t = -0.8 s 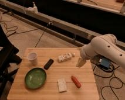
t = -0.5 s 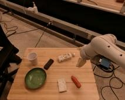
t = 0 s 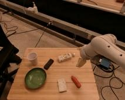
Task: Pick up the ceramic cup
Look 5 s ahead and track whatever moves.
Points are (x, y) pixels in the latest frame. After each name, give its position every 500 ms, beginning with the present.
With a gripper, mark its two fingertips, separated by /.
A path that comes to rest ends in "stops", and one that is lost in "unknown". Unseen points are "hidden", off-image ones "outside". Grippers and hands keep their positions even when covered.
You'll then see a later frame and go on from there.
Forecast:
robot's right gripper: (78, 66)/(78, 51) (78, 66)/(78, 51) (78, 66)/(78, 51) (77, 64)/(77, 49) (66, 64)/(61, 49) (55, 61)/(51, 48) (52, 60)/(48, 48) (53, 61)/(49, 49) (49, 61)/(46, 50) (43, 60)/(41, 48) (39, 61)/(36, 49)

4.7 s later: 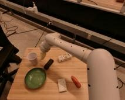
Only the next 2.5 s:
white ceramic cup: (33, 59) (33, 59) (33, 59) (33, 59) (33, 54) (33, 50)
robot's right gripper: (41, 60)/(39, 48) (38, 62)/(34, 50) (37, 64)/(33, 53) (36, 65)/(33, 56) (35, 61)/(34, 60) (35, 54)/(34, 53)

